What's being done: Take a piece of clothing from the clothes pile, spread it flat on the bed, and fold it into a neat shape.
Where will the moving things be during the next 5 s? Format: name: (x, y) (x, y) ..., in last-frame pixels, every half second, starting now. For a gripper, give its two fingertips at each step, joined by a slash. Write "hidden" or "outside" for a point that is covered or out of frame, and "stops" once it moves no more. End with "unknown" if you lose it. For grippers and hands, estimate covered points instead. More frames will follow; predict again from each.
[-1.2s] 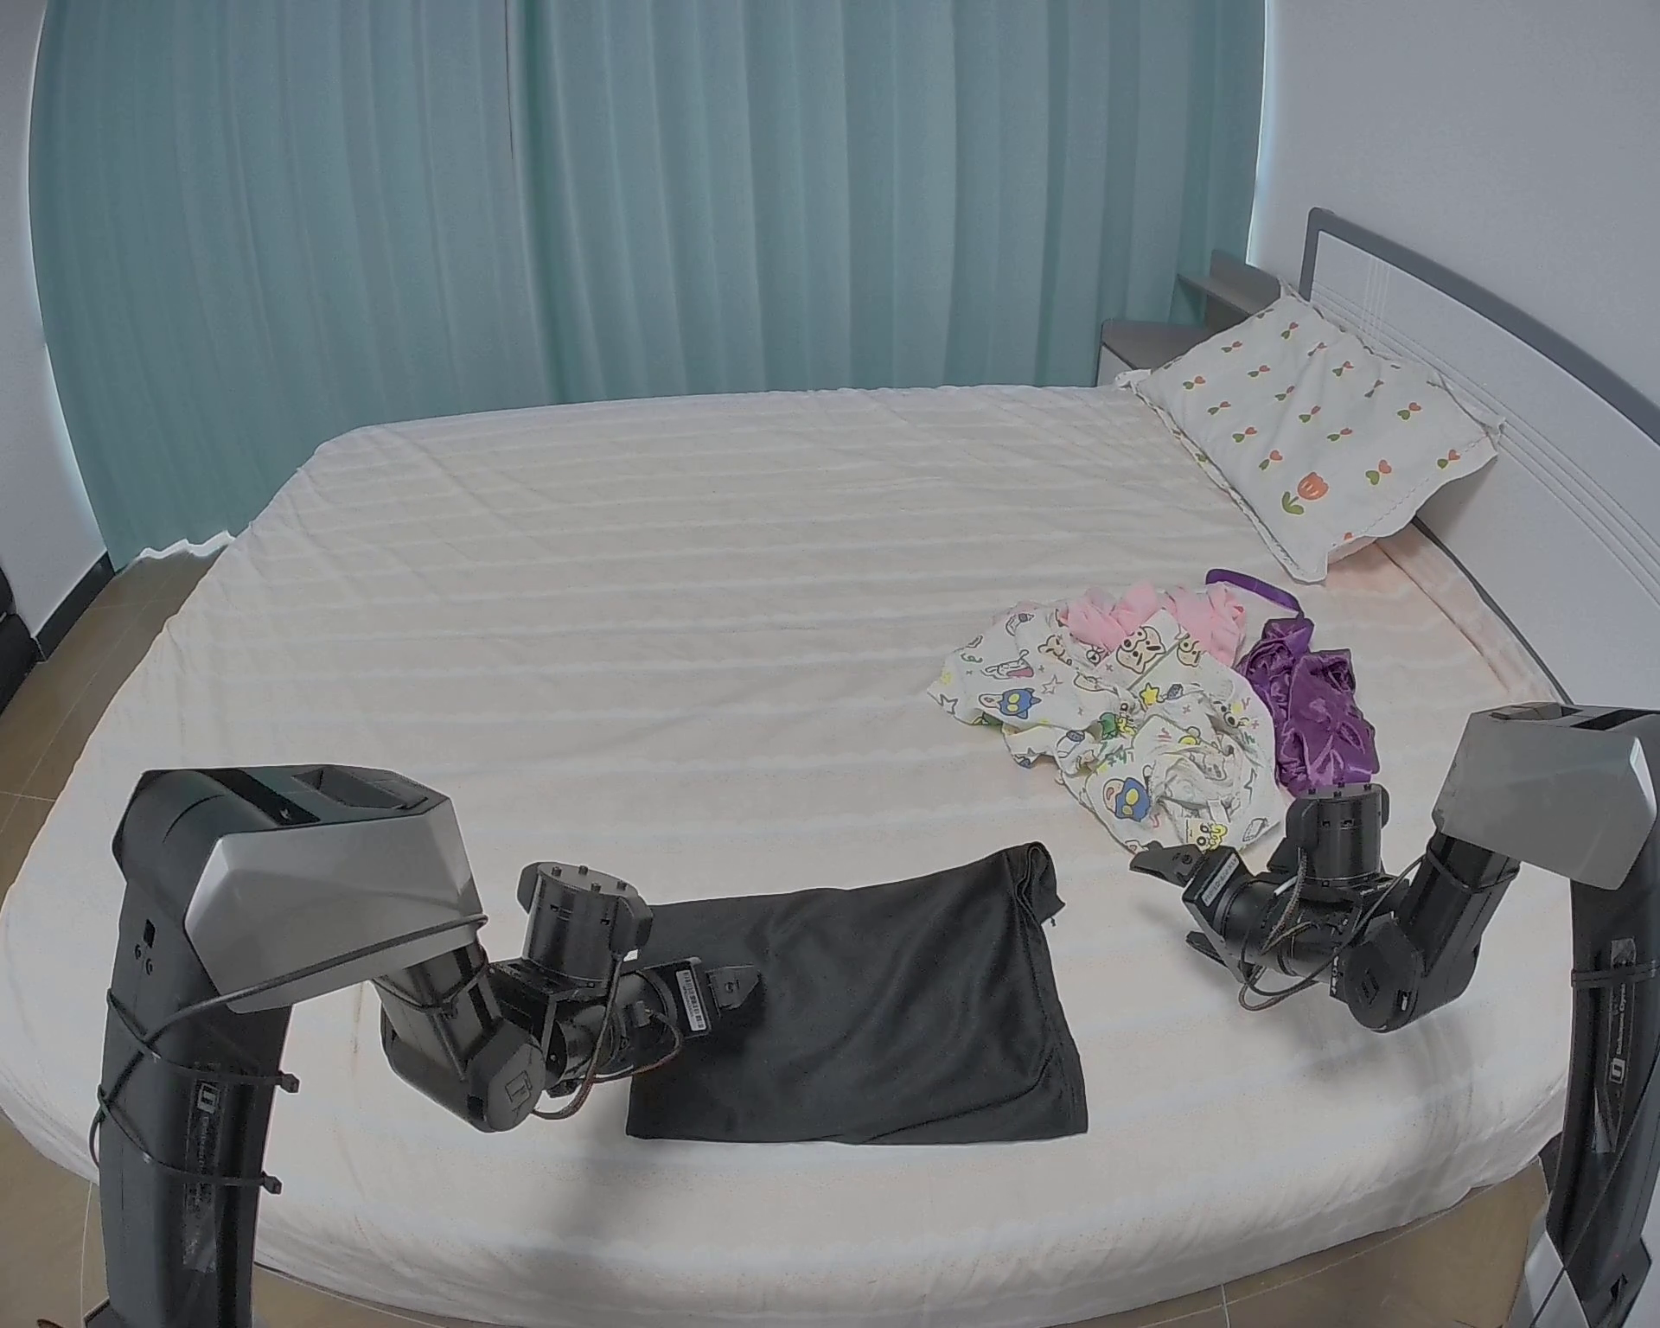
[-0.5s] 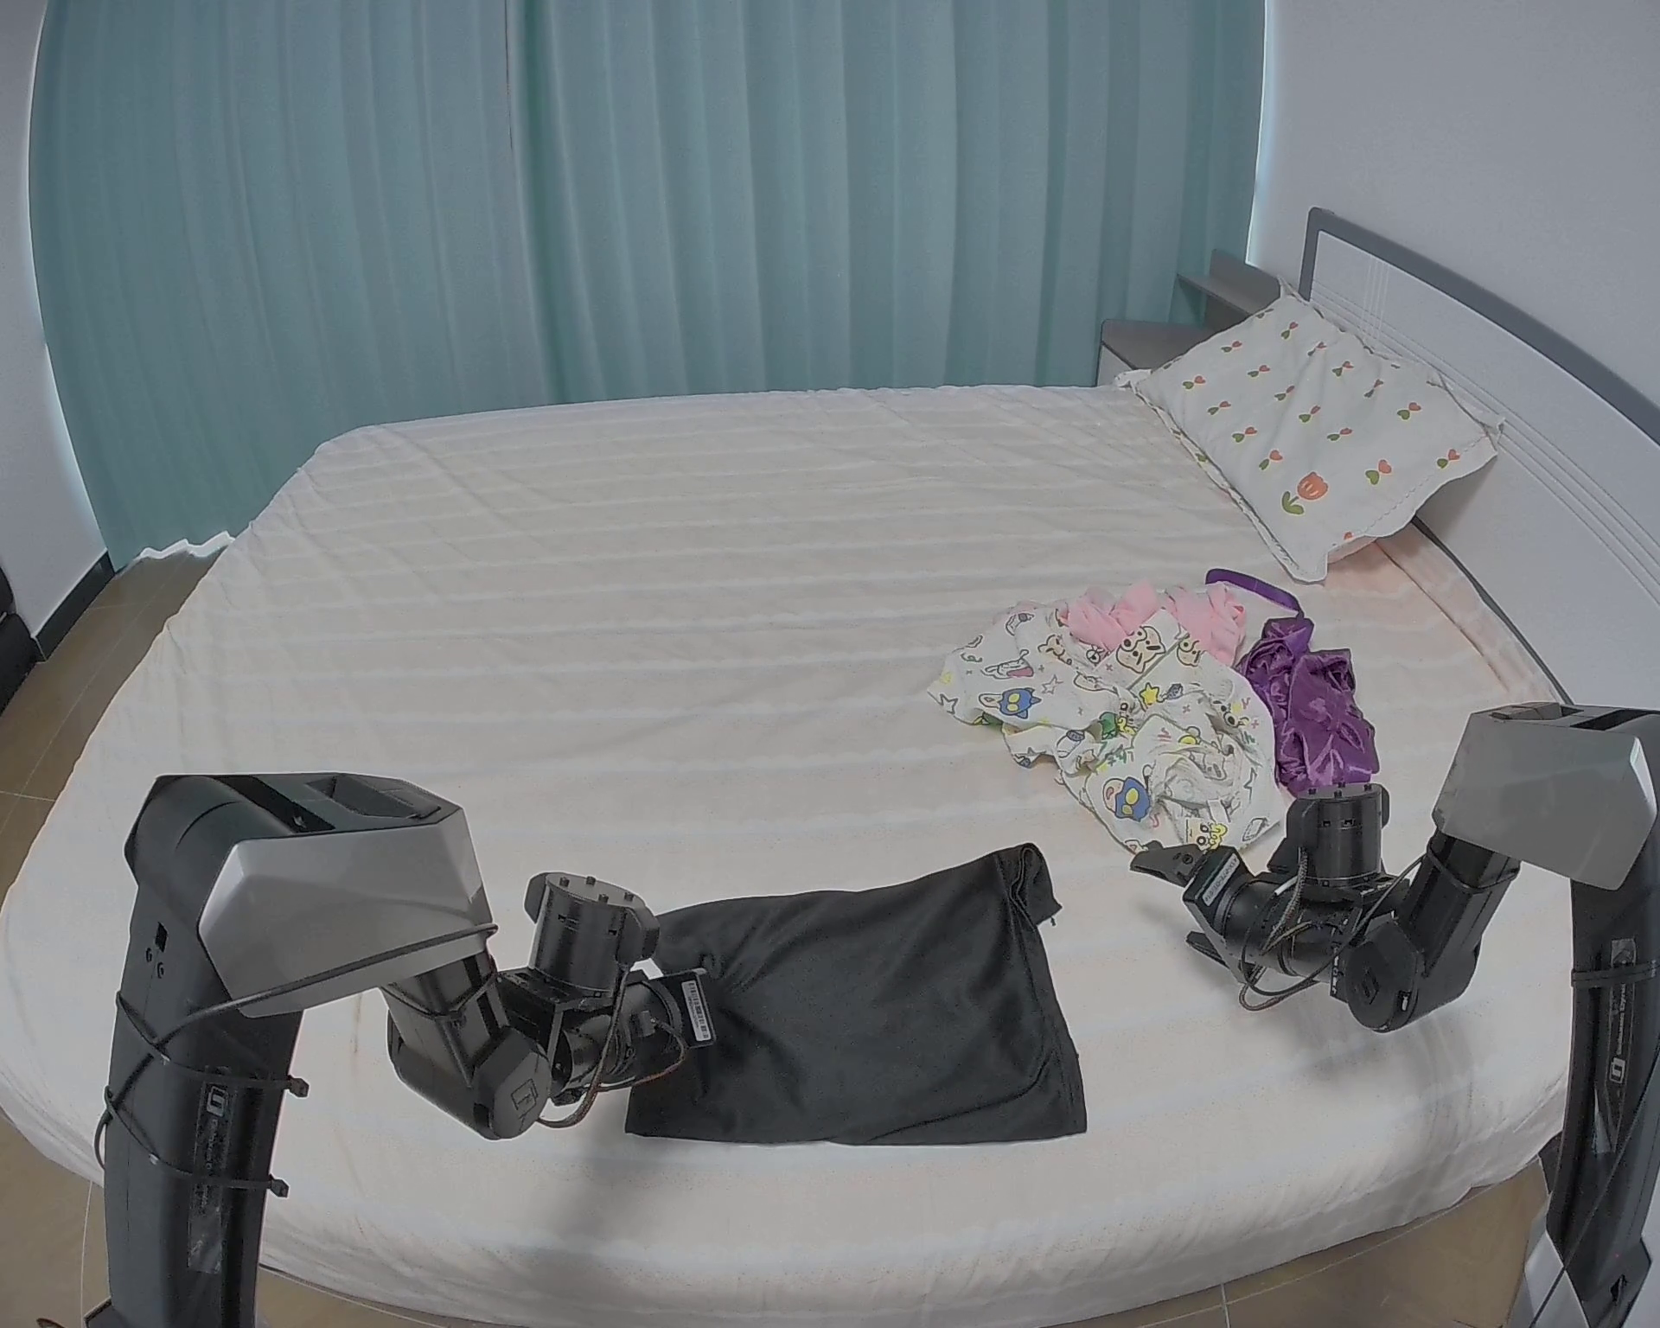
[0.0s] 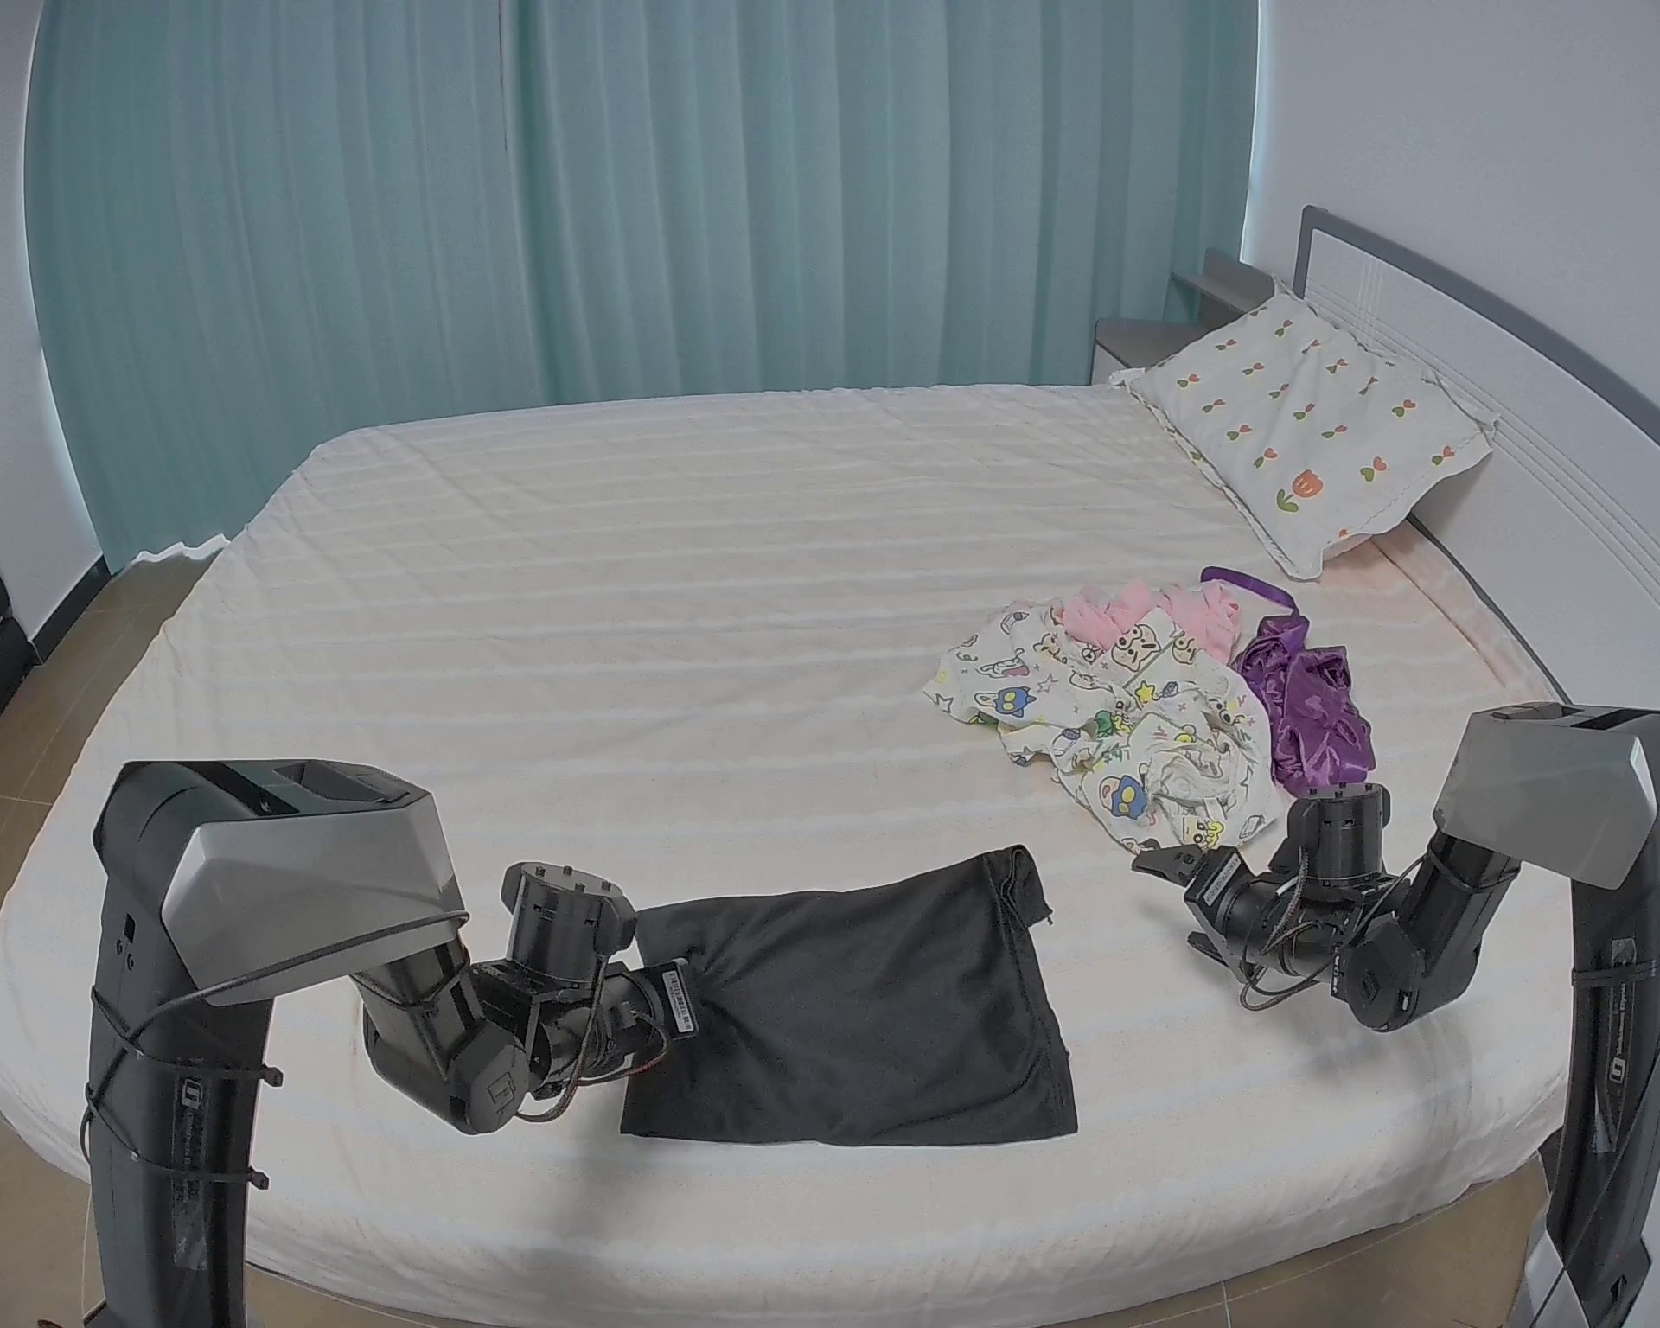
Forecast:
black pants: (848, 1012) (830, 1023) (820, 1035) stops
robot's left gripper: (670, 988)/(679, 986) (647, 987)/(655, 985) (626, 1001)/(635, 998) (566, 1029)/(663, 984) (573, 975)/(667, 928) (615, 946)/(632, 938) (605, 934)/(610, 931) (605, 933)/(610, 930) (603, 938)/(608, 935) (583, 952)/(628, 926) (524, 970)/(612, 915)
robot's right gripper: (1139, 861)/(1191, 934) (1139, 860)/(1191, 934) (1138, 861)/(1191, 935) (1138, 862)/(1191, 935) (1126, 868)/(1180, 940) (1099, 877)/(1158, 946) (986, 882)/(1063, 933) (943, 901)/(1002, 933) (990, 912)/(994, 914) (969, 892)/(1025, 925) (1003, 902)/(1083, 947)

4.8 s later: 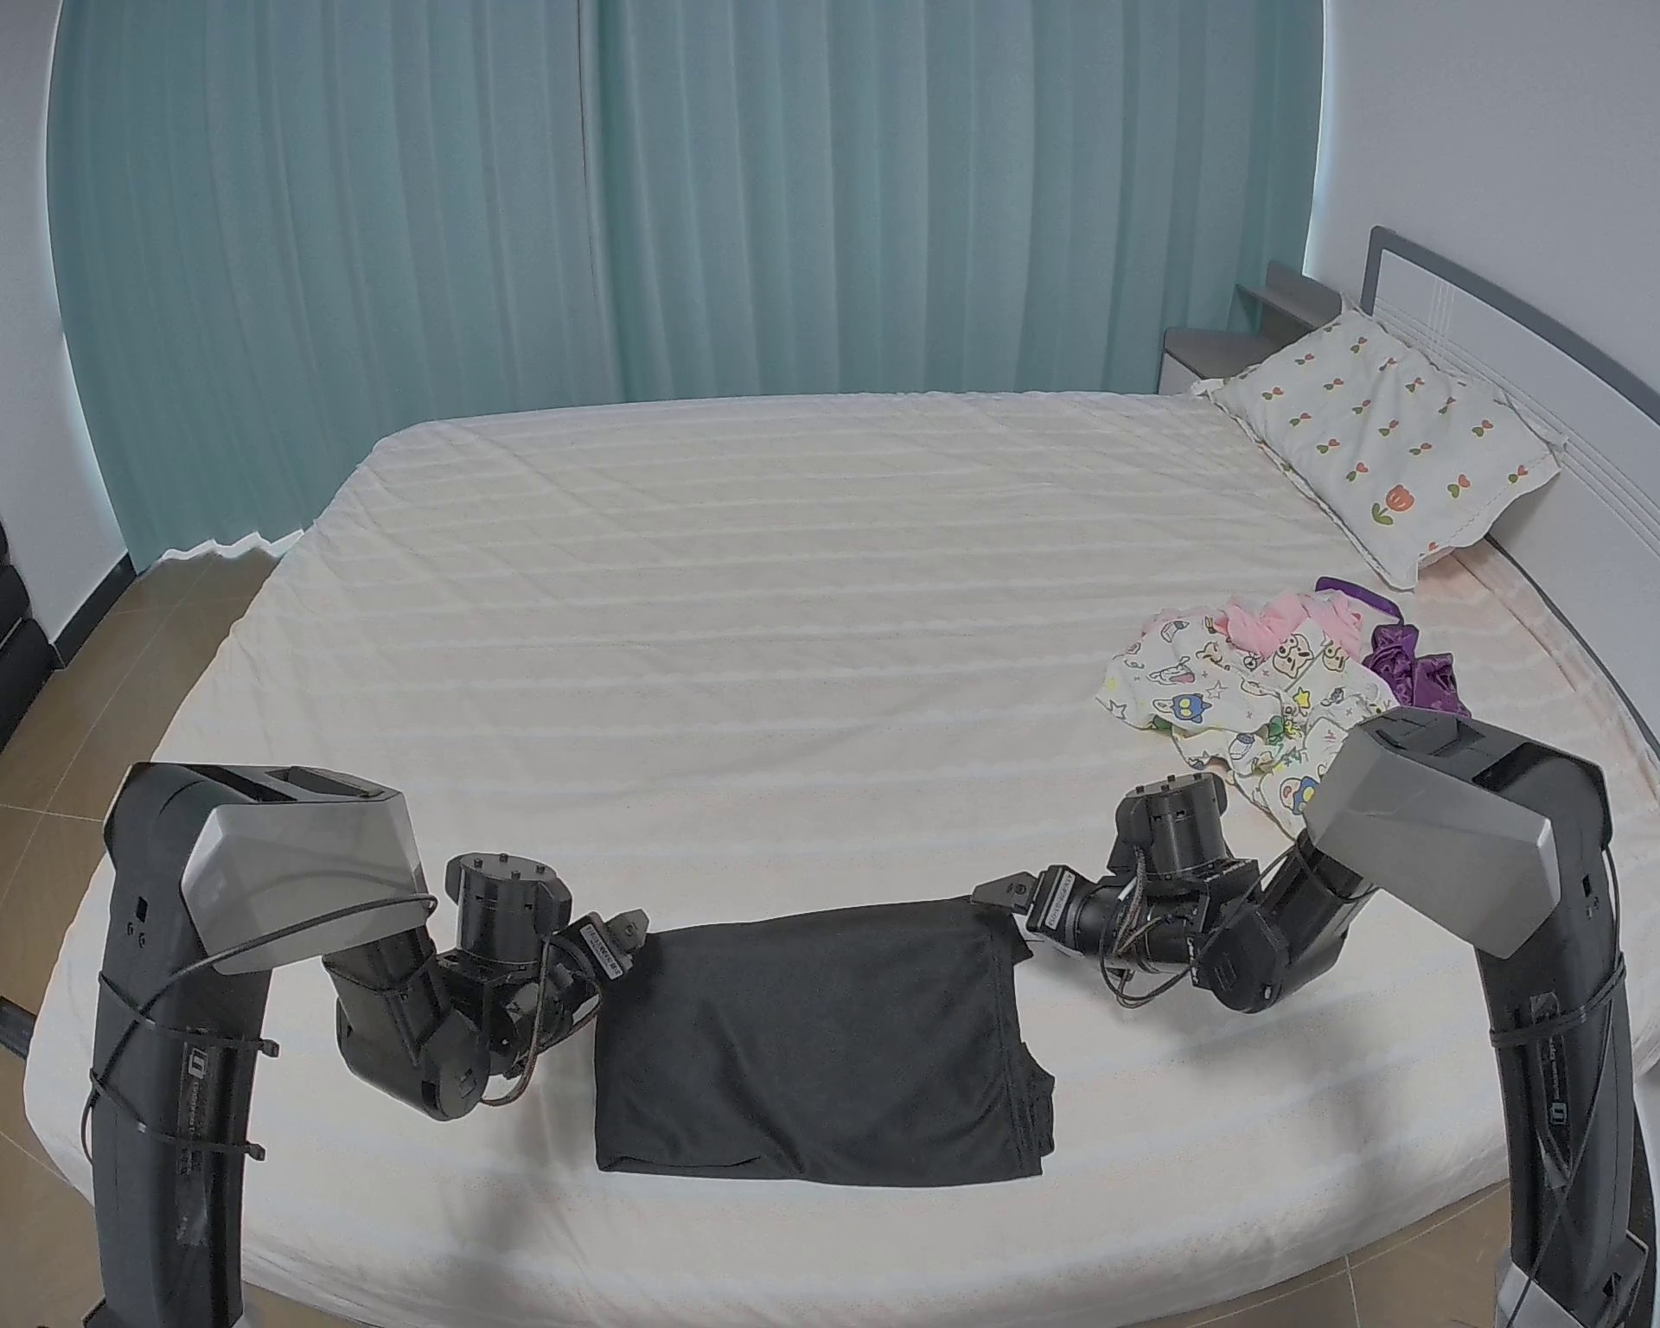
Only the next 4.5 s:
robot's left gripper: (550, 970)/(637, 918) (458, 965)/(545, 904) (312, 940)/(392, 869) (137, 988)/(208, 938) (35, 1077)/(110, 1073) (35, 1086)/(134, 1117) (90, 1111)/(212, 1184) stops
robot's right gripper: (979, 892)/(1058, 938) (1076, 890)/(1156, 940) (1293, 832)/(1367, 874) (1521, 919)/(1572, 922) (1537, 1116)/(1603, 1070) (1560, 1112)/(1647, 1045) (1556, 1127)/(1654, 1036) (1583, 1094)/outside (1597, 1082)/outside (1564, 1114)/(1651, 1058)

